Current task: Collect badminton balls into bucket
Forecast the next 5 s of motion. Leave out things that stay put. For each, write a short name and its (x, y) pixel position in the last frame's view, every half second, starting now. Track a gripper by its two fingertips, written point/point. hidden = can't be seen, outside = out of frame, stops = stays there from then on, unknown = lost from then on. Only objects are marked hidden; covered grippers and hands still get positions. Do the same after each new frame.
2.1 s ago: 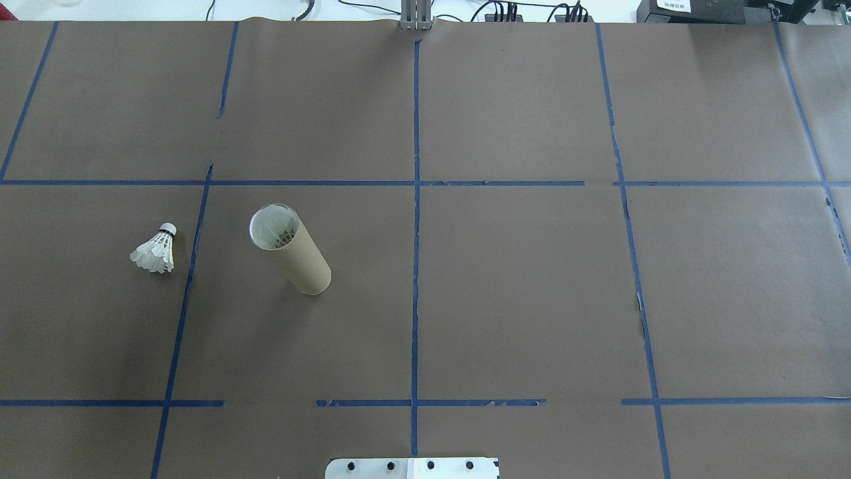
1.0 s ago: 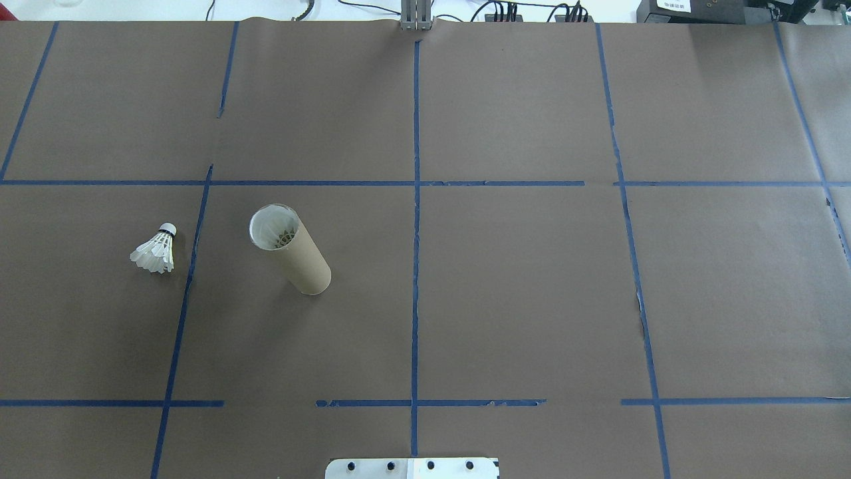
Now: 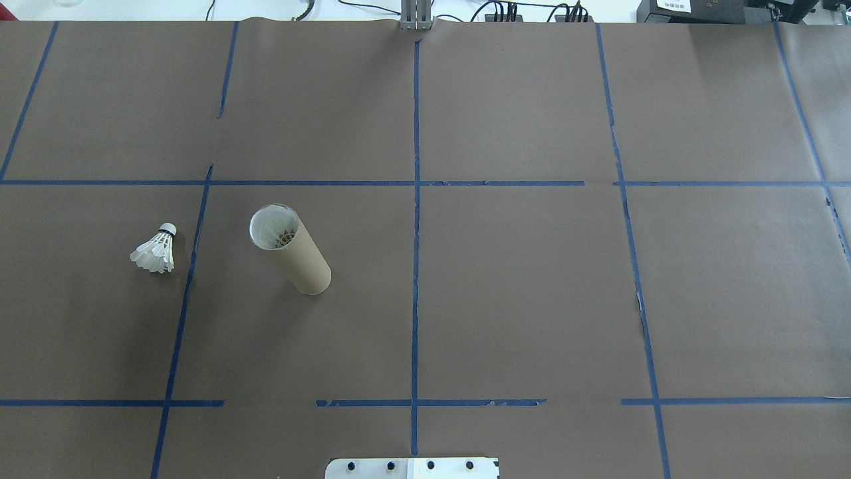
black two-finger gripper: outside outside (26, 211)/(4, 254) (89, 247)/(66, 290) (130, 232)/(113, 281) (153, 214)/(141, 266) (157, 212)/(145, 263) (168, 212)/(156, 255) (162, 229)/(153, 241) stops

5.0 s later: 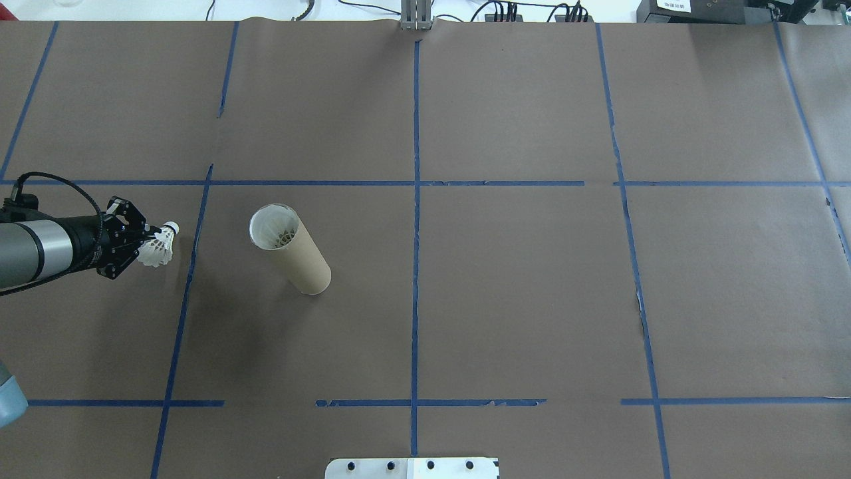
white feather shuttlecock: (157, 246) (141, 235) (128, 223) (146, 199) (171, 199) (207, 188) hidden hidden hidden (273, 225) (273, 226)
black two-finger gripper: (161, 230)/(154, 238) (150, 219)/(143, 226) (142, 207)/(135, 212) (171, 186)/(161, 188) (200, 186)/(192, 190) (242, 177)/(234, 179) (265, 181)/(257, 184) (276, 193)/(268, 196) (289, 197)/(247, 202) (298, 174)/(222, 185) (254, 120)/(171, 129)

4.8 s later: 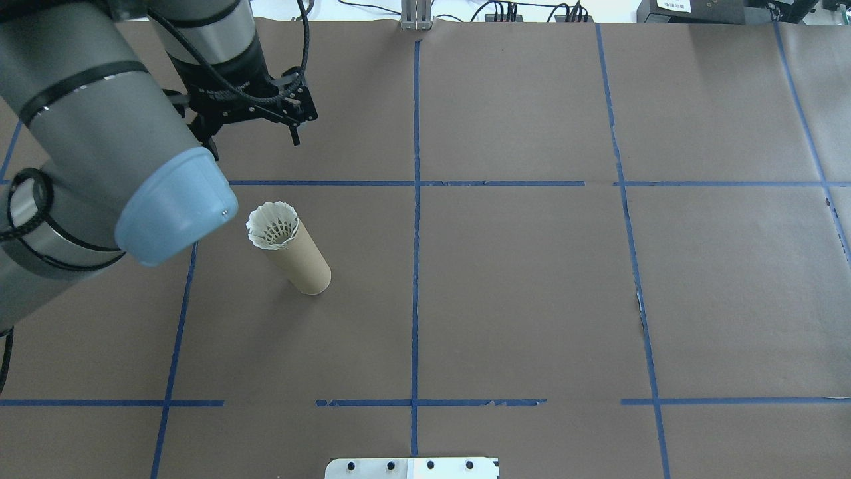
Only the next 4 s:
black two-finger gripper: (296, 144)/(215, 158) (179, 78)/(95, 78) outside outside outside outside outside outside outside

